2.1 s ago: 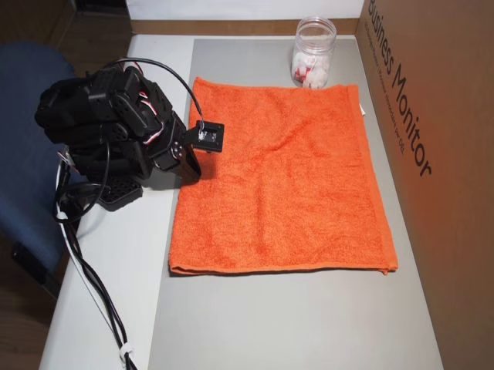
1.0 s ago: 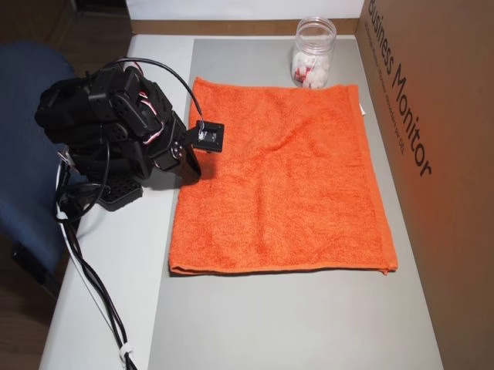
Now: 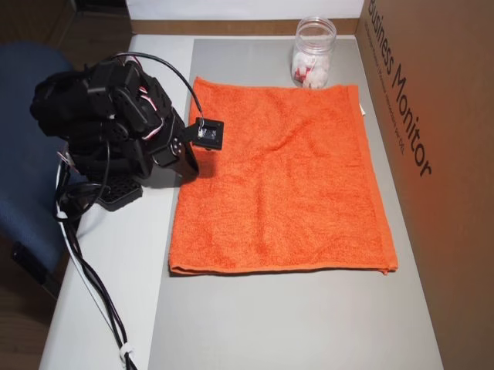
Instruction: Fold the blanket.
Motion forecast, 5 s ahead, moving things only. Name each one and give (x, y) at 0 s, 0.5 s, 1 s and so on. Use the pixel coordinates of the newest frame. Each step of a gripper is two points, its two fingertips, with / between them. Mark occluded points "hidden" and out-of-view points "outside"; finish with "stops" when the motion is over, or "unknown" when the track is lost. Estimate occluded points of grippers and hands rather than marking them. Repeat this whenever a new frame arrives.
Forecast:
black robot gripper: (194, 177)/(198, 175) (196, 162)/(201, 159) (204, 134)/(208, 131) (207, 110)/(211, 108) (207, 89)/(211, 87) (197, 80)/(208, 79) (188, 70)/(206, 72) (185, 71)/(204, 72) (183, 75)/(203, 74) (182, 76)/(201, 73) (187, 78)/(206, 76)

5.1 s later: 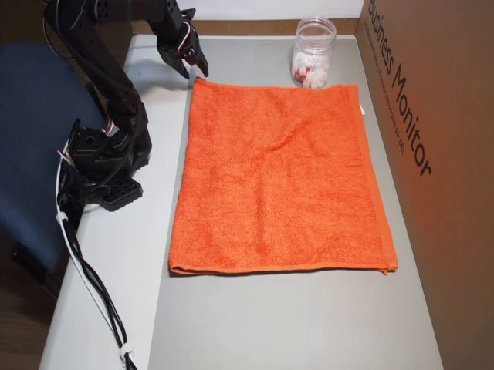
black robot gripper: (188, 79)/(208, 76) (192, 82)/(211, 80) (190, 88)/(209, 87) (189, 95)/(208, 94) (190, 99)/(208, 97) (192, 95)/(207, 95) (194, 95)/(200, 95) (201, 95)/(206, 95) (205, 93)/(211, 93) (201, 79)/(206, 78) (204, 62)/(210, 59)

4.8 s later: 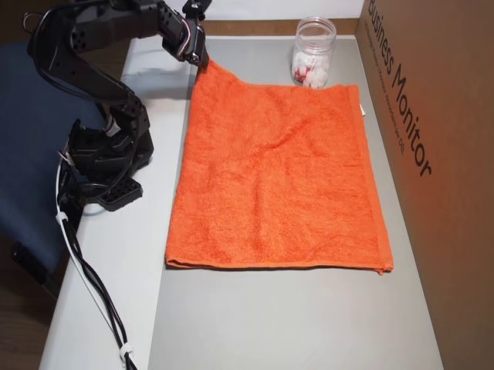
orange towel: (276, 178) (276, 177) (277, 178) (278, 178) (279, 178) (281, 178) (283, 182) (288, 193) (293, 204) (299, 209) (303, 210)
black robot gripper: (202, 66)/(208, 63) (208, 56)/(213, 53) (219, 67)/(224, 64) (233, 65)/(238, 61) (247, 62)/(251, 58) (259, 64)/(263, 59) (267, 81)/(270, 75) (293, 102)/(297, 94) (316, 136)/(320, 127) (344, 164)/(347, 153) (363, 193)/(366, 184)

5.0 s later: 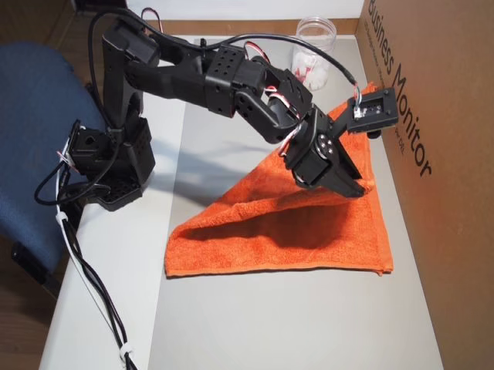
orange towel: (303, 210) (308, 215) (313, 219) (316, 222) stops
black robot gripper: (363, 193)/(366, 184) (376, 210)/(378, 200) (389, 226)/(390, 215) (394, 237)/(395, 226) (393, 243)/(394, 229) (388, 256)/(391, 230) (383, 260)/(389, 217) (372, 238)/(378, 198) (353, 224)/(362, 184) (317, 228)/(332, 189) (285, 227)/(304, 193)

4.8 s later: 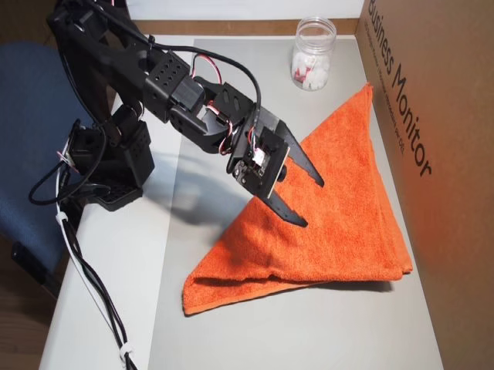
orange towel: (318, 224) (318, 224) (318, 224) (318, 224) (318, 224) (318, 224) (318, 224) (317, 225) (311, 230) (305, 235) (304, 235)
black robot gripper: (306, 225)/(323, 185) (255, 229)/(276, 205) (192, 247)/(211, 243) (178, 257)/(197, 256) (183, 273)/(204, 262) (181, 277)/(202, 264) (184, 279)/(206, 267) (187, 283)/(210, 273) (183, 293)/(205, 284) (180, 302)/(199, 295) (185, 292)/(203, 287)

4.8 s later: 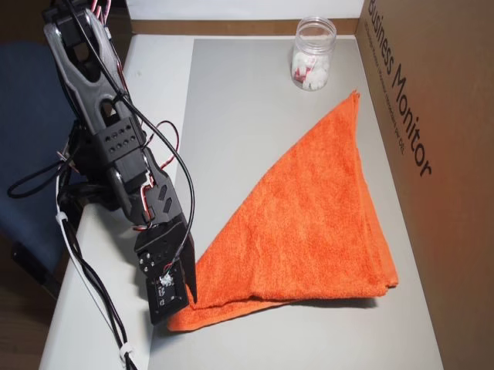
orange towel: (302, 238) (307, 231) (313, 223) (318, 216) (322, 199) (326, 182) (329, 174) (329, 178) (333, 172) stops
black robot gripper: (178, 308)/(195, 302) (197, 270)/(214, 265) (216, 232)/(233, 227) (235, 193)/(252, 190) (271, 145)/(284, 137) (308, 96)/(315, 84) (336, 69)/(338, 54) (349, 75)/(349, 59) (359, 75)/(357, 61) (359, 72)/(357, 62) (350, 76)/(348, 69)

